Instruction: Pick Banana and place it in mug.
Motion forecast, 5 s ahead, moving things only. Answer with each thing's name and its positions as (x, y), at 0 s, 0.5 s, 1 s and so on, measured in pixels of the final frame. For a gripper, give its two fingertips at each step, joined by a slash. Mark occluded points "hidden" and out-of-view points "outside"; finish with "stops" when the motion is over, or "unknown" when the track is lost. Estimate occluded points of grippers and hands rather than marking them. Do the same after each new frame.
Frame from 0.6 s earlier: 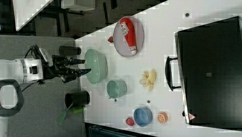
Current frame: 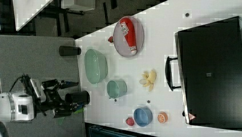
yellow peeled toy banana: (149, 79) (149, 79) (149, 79) (149, 79) (148, 78) (136, 80) (115, 81) (93, 81) (100, 86) (107, 89) (113, 90)
black two-finger gripper: (79, 83)/(83, 106) (105, 82)/(112, 99) (131, 81)/(141, 91) (141, 80)/(149, 86) (143, 79)/(149, 82) (132, 82)/(138, 85) (111, 83)/(117, 86) (89, 84)/(96, 87) (96, 88)/(102, 91) (103, 90)/(108, 94) (104, 85)/(111, 94)

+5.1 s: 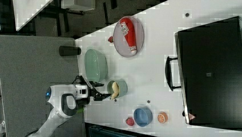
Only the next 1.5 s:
black two-finger gripper: (104, 84)/(112, 94) (94, 81)/(100, 96) (84, 78)/(90, 97) (90, 77)/(99, 95)

